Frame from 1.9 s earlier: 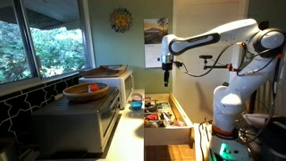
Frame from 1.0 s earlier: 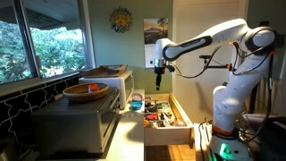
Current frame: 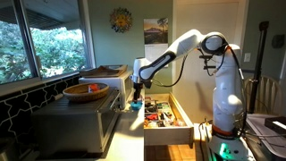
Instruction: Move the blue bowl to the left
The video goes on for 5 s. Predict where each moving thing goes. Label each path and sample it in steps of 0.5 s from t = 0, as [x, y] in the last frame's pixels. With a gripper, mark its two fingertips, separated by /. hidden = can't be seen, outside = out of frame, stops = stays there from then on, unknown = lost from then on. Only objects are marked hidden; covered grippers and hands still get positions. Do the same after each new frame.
gripper: [138, 98]/[136, 103] [138, 100]/[135, 105] [138, 102]/[136, 108] [137, 104]/[135, 110] [137, 105]/[136, 109] [137, 106]/[136, 108] [137, 106]/[136, 108] [137, 107]/[136, 107] stops

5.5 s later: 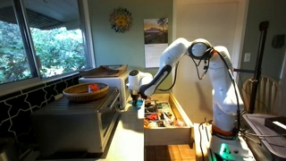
blue bowl: [137, 103] [138, 103] [138, 105] [139, 108] [138, 114] [135, 120] [133, 126] [133, 132] [132, 134] [132, 135] [131, 139]
gripper: [136, 105]/[136, 105] [137, 106]/[137, 106] [138, 107]/[138, 107] [140, 111]/[140, 111] [142, 116]/[143, 117] [142, 122]/[142, 123] [141, 128]/[142, 128] [142, 132]/[143, 133] [141, 133]/[142, 133] [141, 133]/[142, 133] [142, 136]/[142, 136]

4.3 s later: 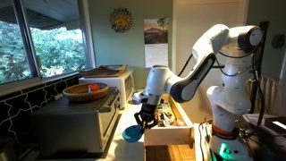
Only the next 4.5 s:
blue bowl: [132, 134] [131, 137] [130, 141] [126, 147] hidden hidden hidden hidden hidden hidden
gripper: [141, 133]/[142, 133] [141, 134]/[142, 134] [141, 139]/[142, 139] [136, 150]/[137, 150] outside outside outside outside outside [107, 145]/[129, 151]

